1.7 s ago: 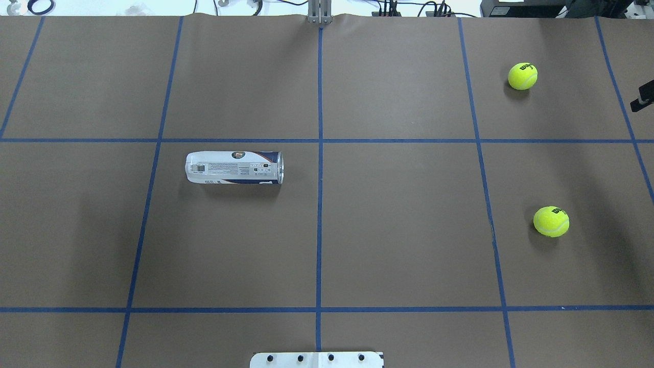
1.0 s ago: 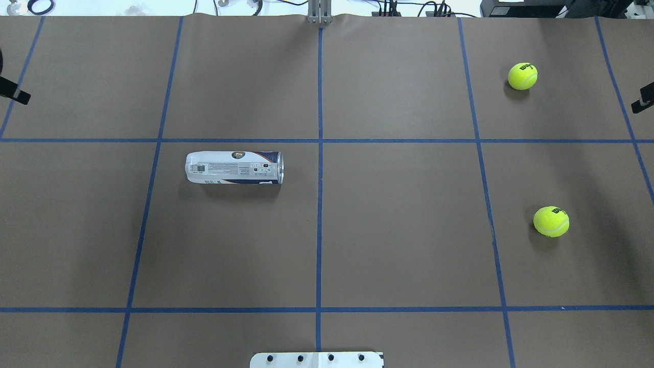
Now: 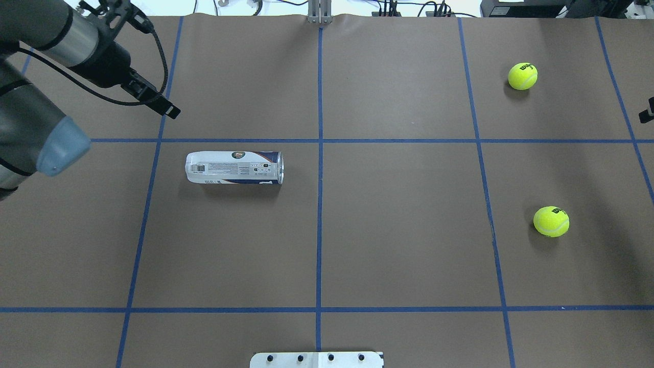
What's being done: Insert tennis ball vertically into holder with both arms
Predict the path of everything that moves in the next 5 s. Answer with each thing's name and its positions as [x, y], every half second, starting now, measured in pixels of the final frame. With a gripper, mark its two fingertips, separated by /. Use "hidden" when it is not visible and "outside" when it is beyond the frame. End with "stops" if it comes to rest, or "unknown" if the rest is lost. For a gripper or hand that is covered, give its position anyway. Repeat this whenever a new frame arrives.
tennis ball can: [235, 168] [235, 168] [235, 168] [235, 168] [235, 168] [235, 168] [235, 168] [235, 168] [242, 160] [250, 150] [258, 141]
robot's left gripper: [152, 94]/[176, 115] [210, 104]/[229, 134] [235, 110]/[246, 147] [257, 127]/[265, 163] [266, 137]/[271, 173] [275, 145]/[276, 181] [278, 151]/[277, 187] [275, 152]/[273, 187] [276, 151]/[275, 185] [279, 149]/[279, 179] [293, 118]/[296, 149]

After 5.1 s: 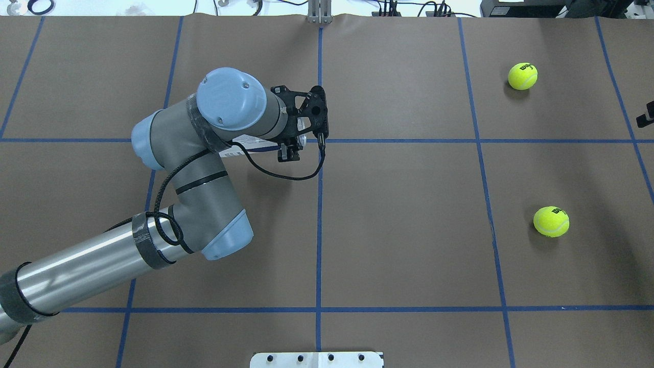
tennis ball can: [260, 139] [299, 112] [319, 104] [322, 121] [320, 132] [321, 142] [323, 148] [325, 150] stops
robot's left gripper: [298, 109]/[302, 141] [320, 63]/[339, 95] [314, 68]/[341, 92] [305, 86]/[333, 108] [304, 99]/[331, 121] [306, 112]/[332, 135] [308, 118]/[334, 141] stops
robot's right gripper: [638, 124]/outside [626, 123]/outside [619, 123]/[651, 123] [609, 138]/[641, 138] [606, 145]/[639, 145] [598, 151]/[633, 148] [585, 163]/[620, 160] [550, 194]/[587, 187] [536, 216]/[571, 207] [534, 222]/[568, 212] [535, 226]/[566, 216]

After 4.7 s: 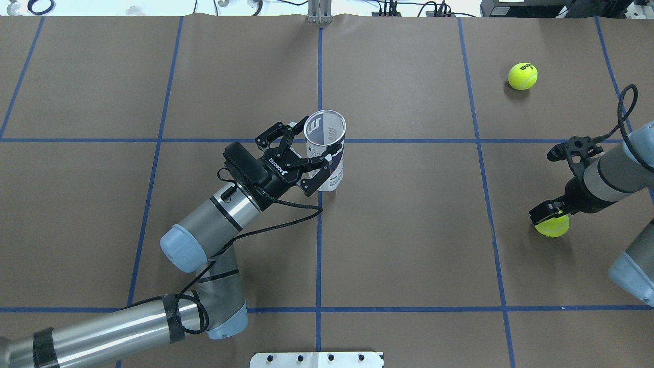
tennis ball can: [326, 150] [326, 154] [326, 157] [326, 160] [326, 162] stops
yellow tennis ball: [551, 222] [536, 208] [522, 195] [484, 160] [426, 119] [368, 106] [336, 107] [326, 113] [325, 120] [329, 128] [329, 136]
robot's left gripper: [311, 121]/[337, 144] [311, 123]/[337, 146] [311, 127]/[337, 150] [313, 132]/[338, 155] [312, 132]/[337, 156] [312, 133]/[337, 157] [313, 136]/[339, 160] stops
robot's right gripper: [533, 224]/[567, 214] [537, 226]/[562, 218] [512, 205]/[538, 199] [458, 149]/[487, 148] [409, 112]/[441, 120] [348, 98]/[382, 113] [312, 99]/[346, 114] [307, 108]/[340, 122] [306, 114]/[339, 128] [312, 121]/[344, 134] [312, 127]/[344, 140]

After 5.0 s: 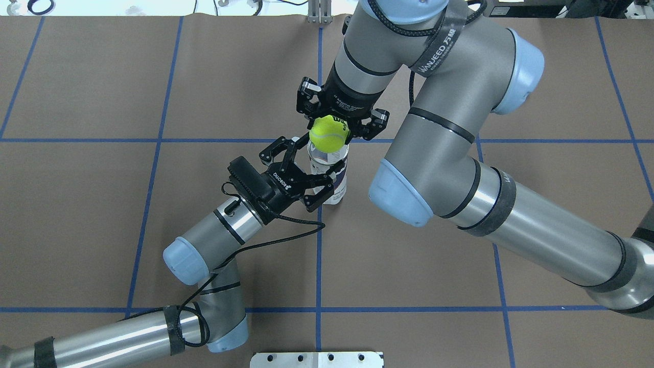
yellow tennis ball: [329, 134] [330, 154] [331, 174] [332, 195] stops
robot's right gripper: [312, 127]/[344, 140] [312, 130]/[348, 144] [308, 129]/[353, 146] [319, 129]/[364, 147] [359, 111]/[404, 129] [423, 87]/[467, 101] [483, 64]/[525, 74] [516, 57]/[554, 63] [525, 62]/[561, 65] [515, 67]/[550, 73] [511, 75]/[544, 80]

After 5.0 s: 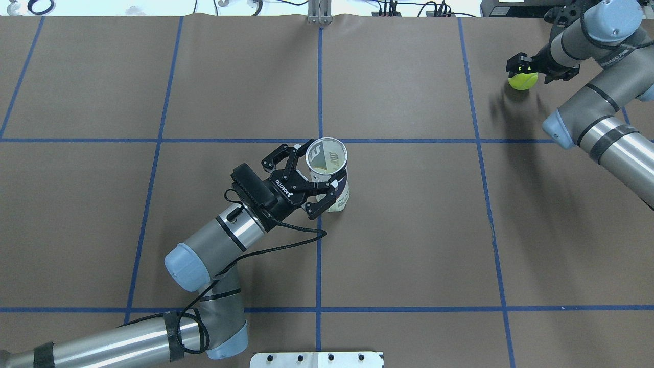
yellow tennis ball: [522, 76] [523, 76] [518, 71] [501, 57] [468, 67] [420, 96] [359, 129] [339, 147] [336, 159] [335, 169] [335, 176]
robot's right gripper: [511, 75]/[544, 80] [510, 74]/[541, 79] [510, 72]/[534, 75] [488, 50]/[514, 57] [450, 60]/[478, 74] [390, 92]/[419, 111] [344, 117]/[373, 138] [325, 136]/[354, 156] [320, 140]/[349, 159] [319, 138]/[357, 163] [317, 136]/[359, 163]

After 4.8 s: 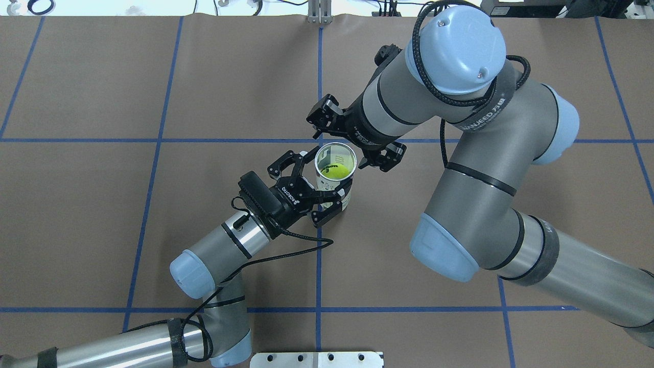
robot's left gripper: [322, 150]/[350, 178] [320, 145]/[350, 175] [283, 144]/[312, 176] [226, 122]/[253, 147] [150, 71]/[182, 84] [82, 50]/[113, 57] [14, 44]/[48, 46] outside outside outside outside
robot's right gripper: [318, 136]/[359, 163] [321, 131]/[362, 158] [340, 118]/[380, 145] [391, 105]/[432, 123] [457, 82]/[499, 91] [515, 82]/[558, 86] [555, 89]/[599, 92] [602, 99]/[647, 99] [650, 113]/outside outside outside

